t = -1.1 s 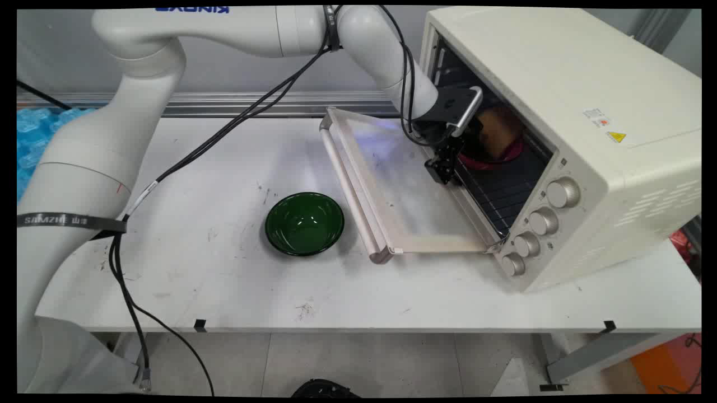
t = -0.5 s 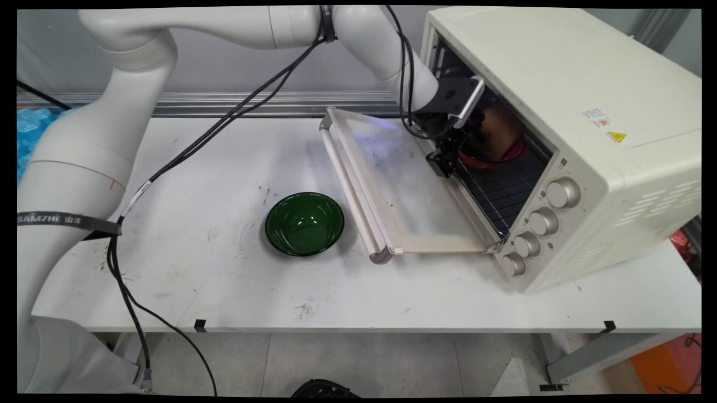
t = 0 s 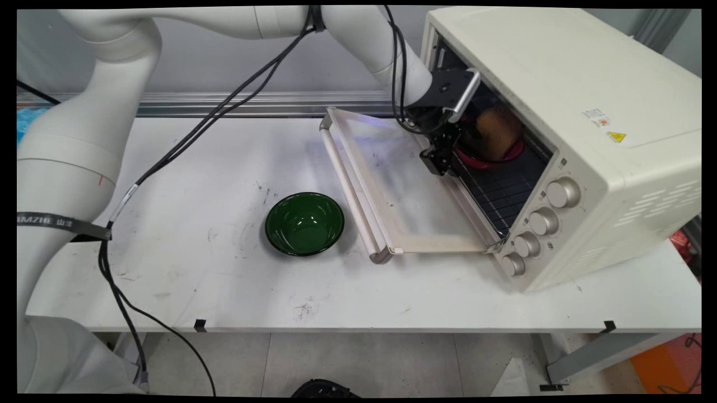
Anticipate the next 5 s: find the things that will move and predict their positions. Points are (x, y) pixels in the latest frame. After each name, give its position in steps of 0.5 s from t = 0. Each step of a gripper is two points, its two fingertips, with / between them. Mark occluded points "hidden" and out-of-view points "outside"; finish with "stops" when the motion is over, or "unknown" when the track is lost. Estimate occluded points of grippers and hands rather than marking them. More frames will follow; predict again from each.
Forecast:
robot gripper: (459, 175)/(475, 135) (447, 165)/(465, 127) (435, 154)/(441, 112) (396, 157)/(397, 116) (357, 160)/(353, 120) (321, 165)/(313, 129) (296, 169)/(298, 158) (289, 172)/(298, 174) (299, 179)/(308, 180) (313, 183)/(323, 184) (323, 190)/(332, 190)

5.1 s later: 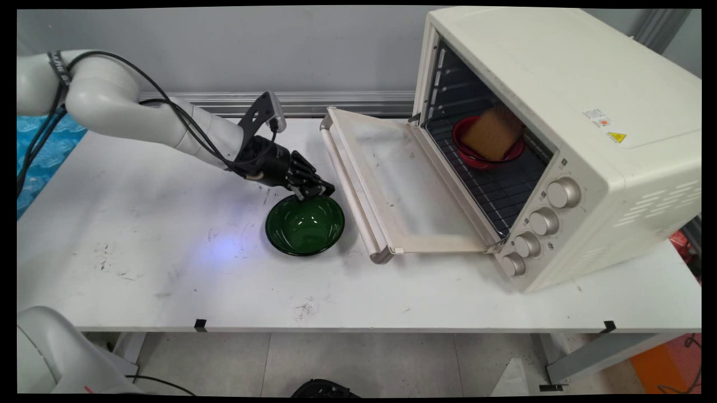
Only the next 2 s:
oven door with glass window: (408, 185) (408, 184) (409, 183) (412, 176) (416, 169)
robot gripper: (324, 191)/(333, 190) (330, 190)/(338, 190) (337, 187)/(344, 188) (349, 177)/(355, 177) (361, 167)/(365, 167)

